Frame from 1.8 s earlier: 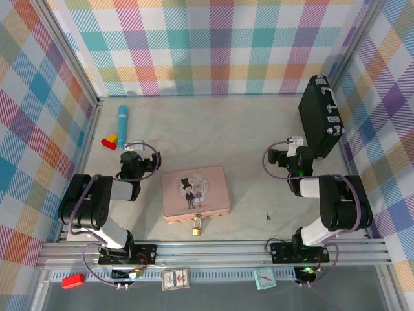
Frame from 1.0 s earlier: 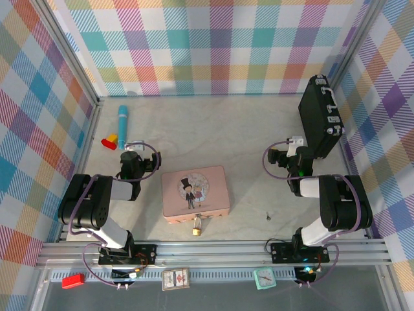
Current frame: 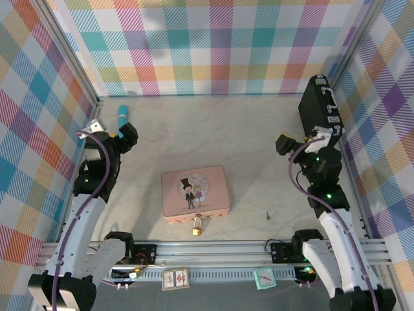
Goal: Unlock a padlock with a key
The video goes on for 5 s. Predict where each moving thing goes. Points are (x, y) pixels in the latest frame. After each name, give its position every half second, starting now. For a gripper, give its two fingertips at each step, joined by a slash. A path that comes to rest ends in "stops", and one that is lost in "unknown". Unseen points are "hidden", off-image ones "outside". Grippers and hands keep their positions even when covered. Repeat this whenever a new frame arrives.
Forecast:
robot's left gripper: (103, 139)/(125, 127) (133, 170)/(154, 162) (130, 175)/(151, 169) (125, 175)/(147, 169) (124, 175)/(146, 168) (125, 176)/(146, 169) (146, 169)/(164, 163) (183, 159)/(196, 161) (208, 159)/(219, 162) (210, 160)/(217, 162) (207, 159)/(213, 160)
robot's right gripper: (285, 134)/(308, 139) (272, 169)/(292, 178) (264, 203)/(281, 209) (266, 213)/(275, 216) (269, 217)/(274, 219) (272, 213)/(272, 213) (250, 178)/(250, 178) (223, 161)/(223, 161) (220, 163)/(221, 163) (218, 167)/(218, 167) (216, 170)/(216, 170)

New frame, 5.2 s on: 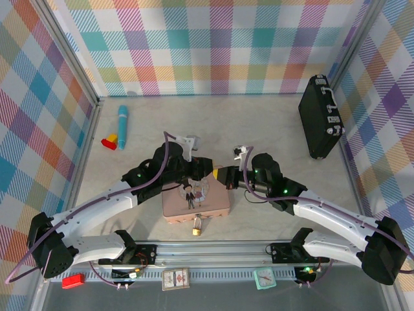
small metal key: hidden hidden hidden (206, 163) (210, 155) (210, 152) (211, 153) (212, 154) stops
robot's left gripper: (208, 160)/(213, 161) (210, 162)/(212, 163) (211, 162)/(211, 162) (202, 154)/(202, 154) (209, 149)/(209, 149) (207, 146)/(207, 146) (207, 146)/(207, 146) (207, 146)/(207, 146) (209, 147)/(209, 147) stops
robot's right gripper: (215, 170)/(216, 170) (215, 170)/(215, 170) (215, 170)/(215, 170) (217, 161)/(226, 159) (213, 151)/(217, 152) (213, 152)/(215, 153) (212, 153)/(213, 154) (214, 154)/(214, 155) (214, 155)/(215, 156) (217, 152)/(219, 153) (214, 154)/(215, 155)

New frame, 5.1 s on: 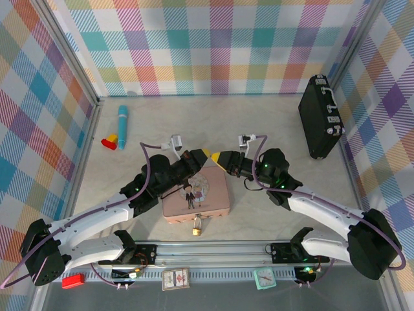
pink tin case: (195, 194) (195, 194) (195, 194) (195, 194) (195, 194) (198, 184) (202, 172) (208, 161) stops
brass padlock: (197, 227) (197, 227) (197, 227) (197, 227) hidden hidden hidden hidden (207, 189) stops
small metal key: (212, 157) (212, 157) (222, 157) (240, 169) (244, 172) (244, 175) (243, 178) (242, 179) (239, 179) stops
robot's left gripper: (207, 150)/(207, 150) (207, 149)/(207, 149) (190, 157)/(204, 153) (165, 192)/(190, 199) (181, 220)/(202, 225) (186, 216)/(208, 218) (195, 192)/(216, 196) (204, 179)/(225, 184) (192, 185)/(210, 193) (200, 183)/(211, 189) (204, 183)/(212, 188)
robot's right gripper: (213, 154)/(214, 155) (213, 154)/(213, 155) (223, 157)/(223, 157) (248, 172)/(249, 172) (249, 171)/(249, 171) (247, 174)/(247, 174) (247, 177)/(247, 177) (247, 177)/(247, 177) (242, 178)/(242, 179) stops

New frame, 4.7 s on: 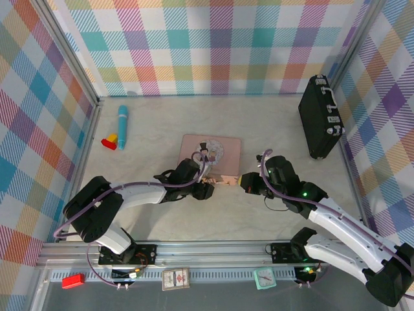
pink tin case: (210, 159) (210, 159) (210, 159) (210, 159) (210, 159) (210, 160) (210, 161) (213, 159) (214, 155) stops
brass padlock: (207, 189) (207, 189) (207, 189) (207, 189) (207, 190) (209, 191) (212, 192) (215, 189) (220, 184) stops
small metal key: (237, 179) (237, 180) (237, 180) (236, 181) (236, 181) (233, 187) (230, 195) (227, 203) (226, 196) (228, 188) (228, 188)
robot's left gripper: (201, 182)/(211, 187) (205, 185)/(212, 189) (206, 185)/(210, 187) (206, 187)/(212, 190) (209, 188)/(211, 189) (211, 191)/(213, 191) (214, 191)/(216, 191) (219, 186)/(220, 186) (223, 182)/(224, 181) (224, 179)/(225, 178) (224, 178)/(225, 178)
robot's right gripper: (242, 179)/(242, 179) (242, 179)/(242, 179) (241, 181)/(242, 181) (241, 180)/(241, 180) (240, 180)/(241, 180) (238, 186)/(238, 186) (234, 194)/(234, 194) (230, 202)/(230, 202) (226, 194)/(226, 194) (232, 186)/(232, 186) (232, 187)/(232, 188)

